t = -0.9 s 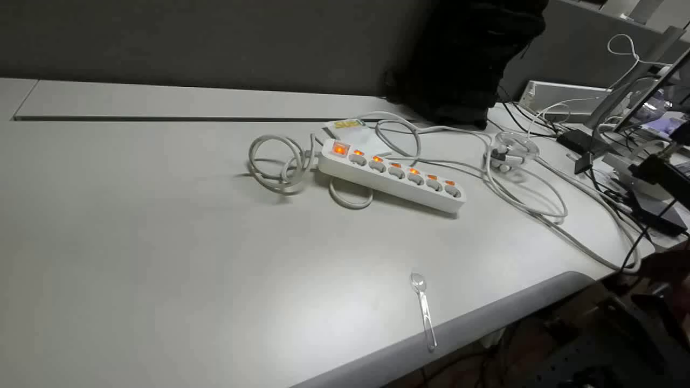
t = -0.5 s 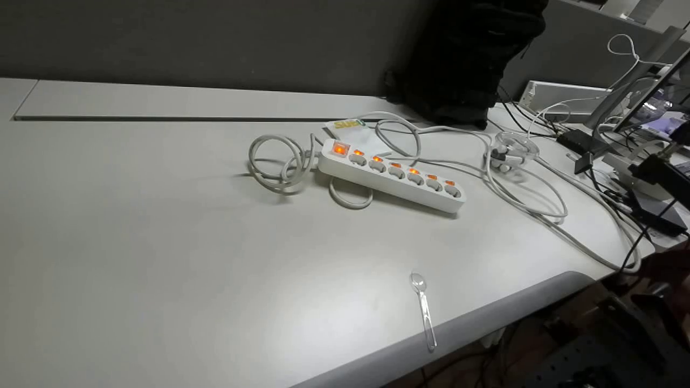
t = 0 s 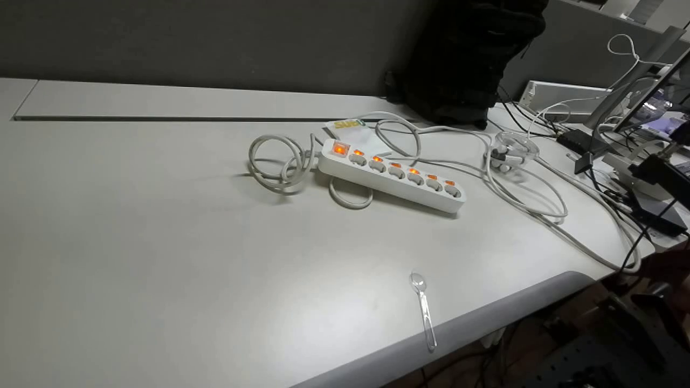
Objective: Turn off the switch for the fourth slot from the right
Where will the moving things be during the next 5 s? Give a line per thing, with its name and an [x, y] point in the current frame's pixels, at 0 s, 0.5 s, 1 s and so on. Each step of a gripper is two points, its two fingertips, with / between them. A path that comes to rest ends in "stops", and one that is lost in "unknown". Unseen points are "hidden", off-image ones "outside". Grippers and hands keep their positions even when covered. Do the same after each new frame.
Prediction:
black two-finger robot gripper: outside outside outside outside [455, 71]/[519, 70] [455, 133]/[468, 136] [454, 127]/[459, 128] [453, 127]/[458, 128] [444, 132]/[449, 134] [431, 140]/[436, 142] [416, 147]/[420, 149]

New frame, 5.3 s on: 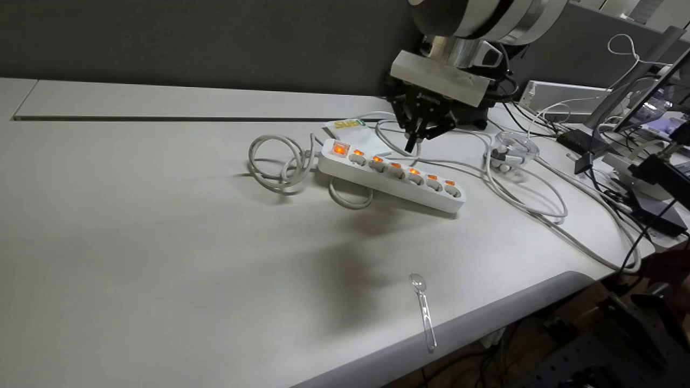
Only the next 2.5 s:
black two-finger robot gripper: [406, 150]/[411, 152] [401, 157]/[405, 158] [398, 161]/[402, 162] [401, 162]/[405, 164] [398, 162]/[402, 163] [397, 166]/[401, 167]

